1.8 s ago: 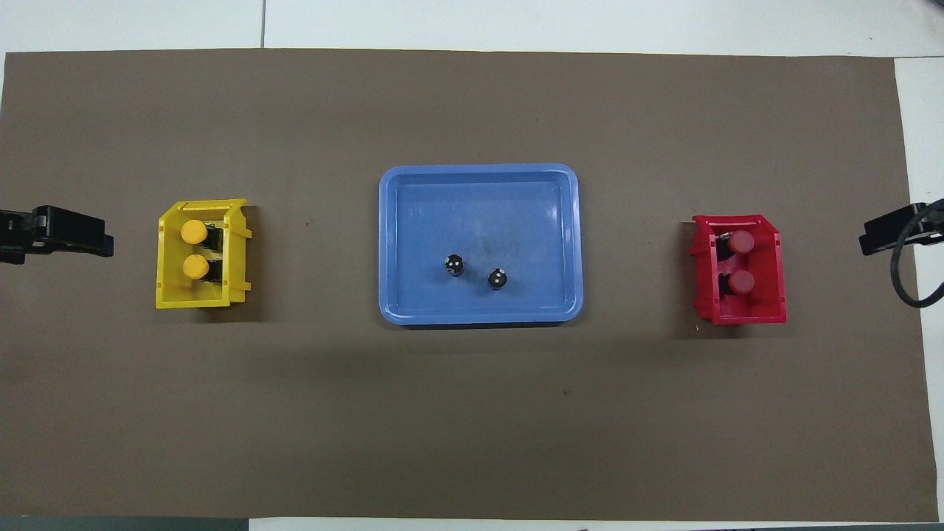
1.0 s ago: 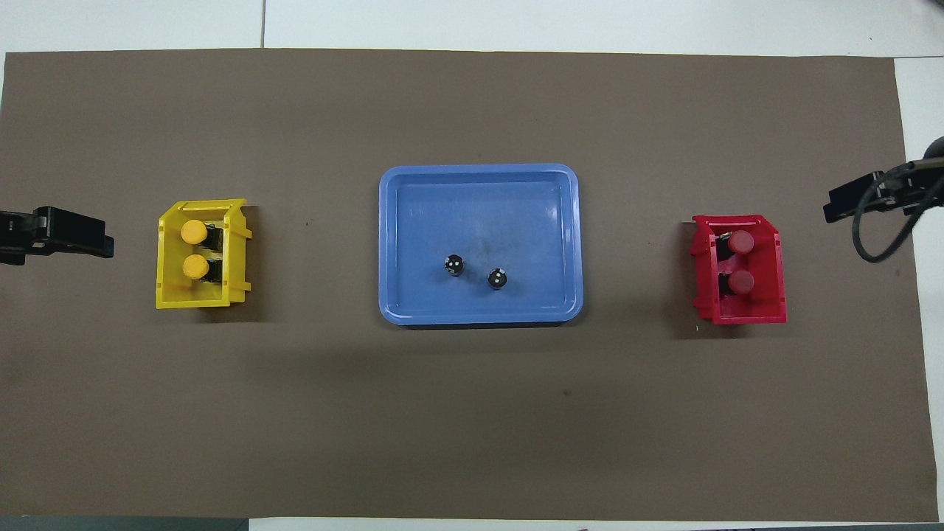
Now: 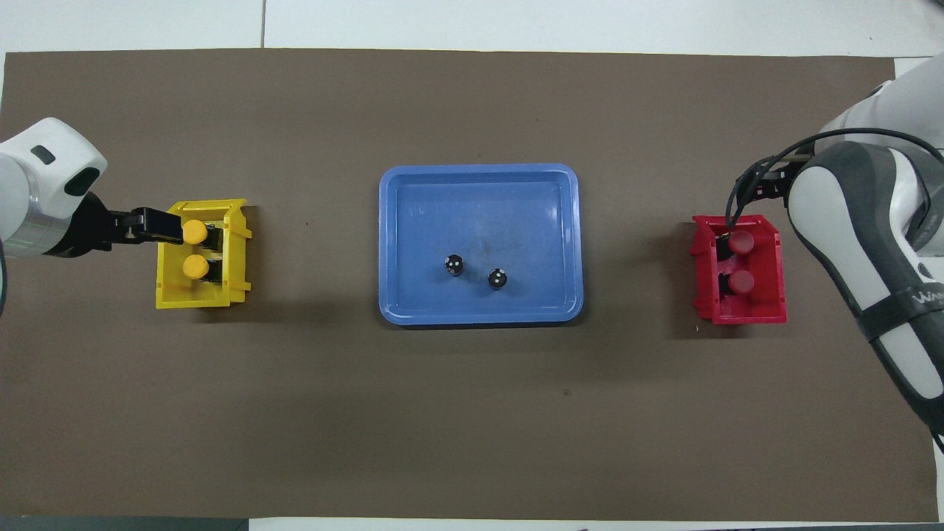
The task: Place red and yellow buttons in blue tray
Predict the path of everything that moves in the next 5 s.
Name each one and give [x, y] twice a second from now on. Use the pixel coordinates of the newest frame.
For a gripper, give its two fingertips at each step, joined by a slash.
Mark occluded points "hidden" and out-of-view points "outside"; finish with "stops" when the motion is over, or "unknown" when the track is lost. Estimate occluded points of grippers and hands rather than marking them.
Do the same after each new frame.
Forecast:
red push button: [736, 242] [736, 242] [736, 242] [736, 242] [736, 242] [740, 236] [730, 204] [720, 181] hidden hidden hidden
robot's left gripper: [174, 234]/[106, 240] [186, 229]/[121, 235] [193, 236]/[133, 242] [197, 244]/[147, 251] [203, 261]/[159, 267] [208, 258]/[164, 265] [211, 262]/[169, 269] [210, 262]/[173, 268] [206, 262]/[178, 267] stops
robot's right gripper: [784, 201]/[740, 199] [767, 221]/[725, 221] [761, 234]/[720, 233] [757, 236]/[719, 236] [751, 242]/[719, 242] [748, 240]/[725, 241] [778, 208]/[751, 210] [652, 180]/[624, 177] [551, 178]/[527, 173] [544, 194]/[521, 190] [548, 202]/[520, 197]

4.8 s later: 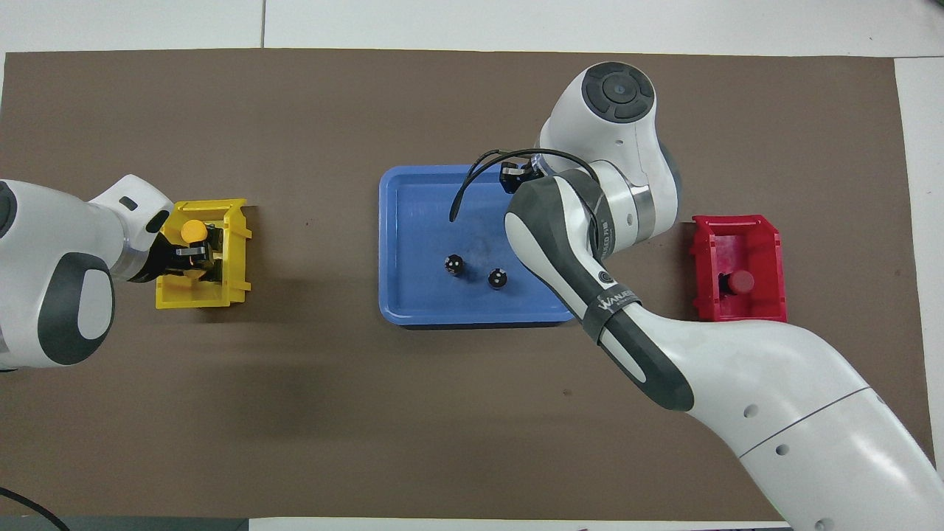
red push button: [736, 282] [736, 282] [736, 282] [736, 282] [736, 282] [736, 282] [736, 282] [736, 282] [739, 278] [756, 255] [719, 217]
yellow push button: [202, 268] [187, 261] [184, 239] [335, 233] [438, 230] [451, 225] [453, 221] [453, 220] [456, 218] [458, 213] [457, 207]
robot's left gripper: [205, 262]/[180, 266] [182, 249]/[155, 253] [186, 226]/[156, 233] [341, 221]/[315, 231] [446, 217]/[422, 226] [458, 211]/[435, 220] [457, 207]/[434, 215] [457, 209]/[433, 213] [462, 205]/[438, 211] [468, 200]/[435, 209] [448, 178]/[393, 194]
robot's right gripper: [544, 200]/[522, 195] [562, 195]/[511, 184] [701, 161]/[641, 161] [763, 237]/[711, 244] [768, 255]/[720, 260] [762, 270]/[721, 275] [770, 275]/[730, 280] [764, 277]/[728, 282] [756, 279]/[733, 282] [781, 255]/[756, 258] [754, 208]/[725, 210]

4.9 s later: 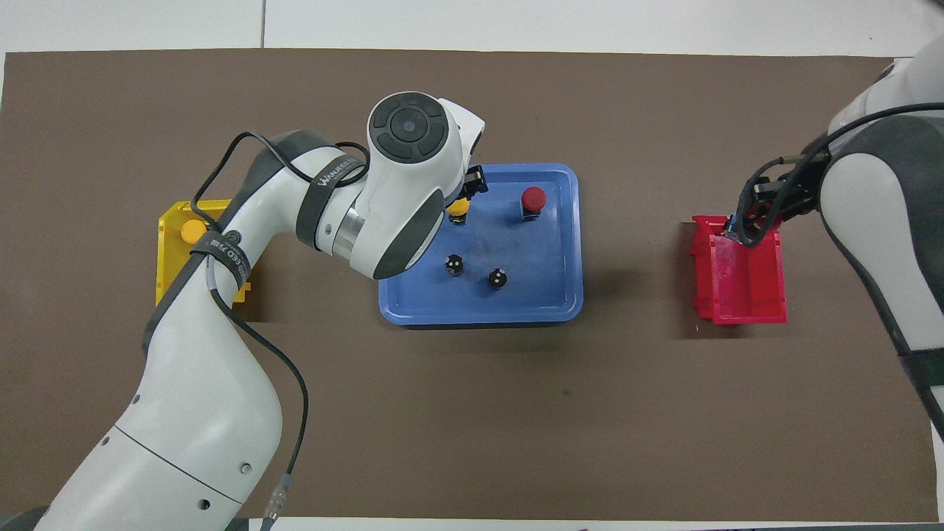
red push button: [746, 224] [629, 195] hidden hidden hidden hidden hidden hidden hidden [497, 204] [497, 204]
robot's left gripper: [462, 191]/[410, 206] [308, 149]/[243, 169] [174, 203]/[107, 213] [150, 257]/[76, 267] [130, 268]/[49, 277] [186, 224]/[120, 232] [216, 212]/[165, 221] [208, 221]/[169, 228] [209, 224]/[174, 230] stops
robot's right gripper: [774, 217]/[746, 219] [657, 188]/[627, 186] [530, 176]/[504, 169] [514, 177]/[489, 170] [513, 192]/[490, 184] [513, 202]/[491, 194] [512, 203]/[488, 194] [516, 202]/[486, 191] [533, 181]/[501, 172] [752, 133]/[683, 123] [924, 197]/[841, 185]

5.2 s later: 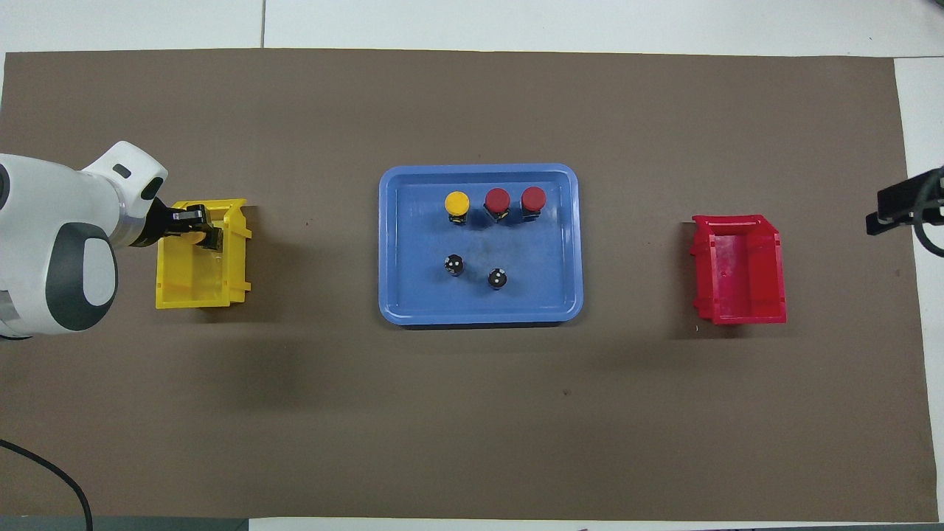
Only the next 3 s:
yellow push button: [201, 233] [192, 213] [319, 215] [418, 212] [416, 203] stops
robot's left gripper: [202, 222]/[179, 226] [189, 190]/[162, 197] [390, 209]/[365, 219] [423, 195]/[401, 204] [422, 185]/[399, 194] [427, 181]/[376, 198] [343, 189]/[274, 197]

